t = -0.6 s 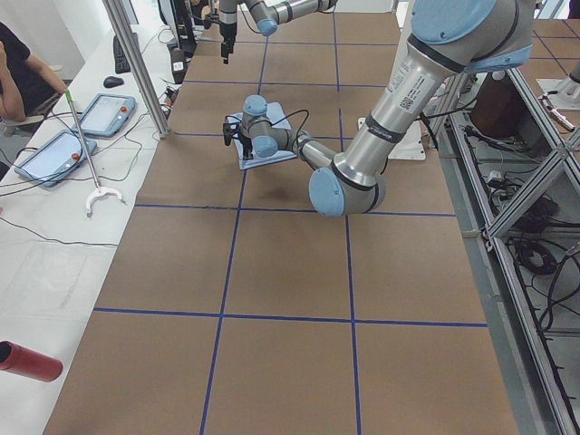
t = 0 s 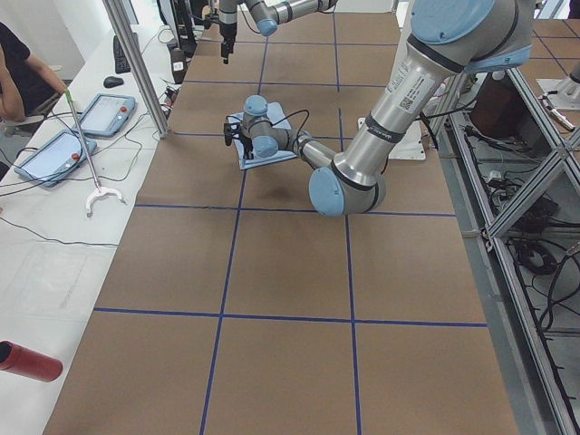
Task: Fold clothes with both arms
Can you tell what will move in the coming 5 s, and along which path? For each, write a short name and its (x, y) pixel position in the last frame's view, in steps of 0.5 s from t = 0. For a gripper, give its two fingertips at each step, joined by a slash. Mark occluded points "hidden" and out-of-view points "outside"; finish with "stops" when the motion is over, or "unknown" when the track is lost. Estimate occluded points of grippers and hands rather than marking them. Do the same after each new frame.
robot's left gripper: (246, 159)/(246, 156) (241, 159)/(241, 159) (228, 163)/(228, 163) (219, 169)/(219, 159) (194, 203)/(202, 182) (195, 263)/(210, 240) (229, 298)/(247, 273) (243, 318)/(259, 291) (232, 297)/(245, 269) (229, 312)/(246, 283) (226, 316)/(243, 288)
robot's right gripper: (227, 64)/(232, 55) (227, 64)/(232, 54) (228, 64)/(232, 54) (228, 60)/(232, 51) (238, 34)/(241, 27) (262, 15)/(263, 7) (287, 11)/(288, 4) (294, 13)/(295, 6) stops

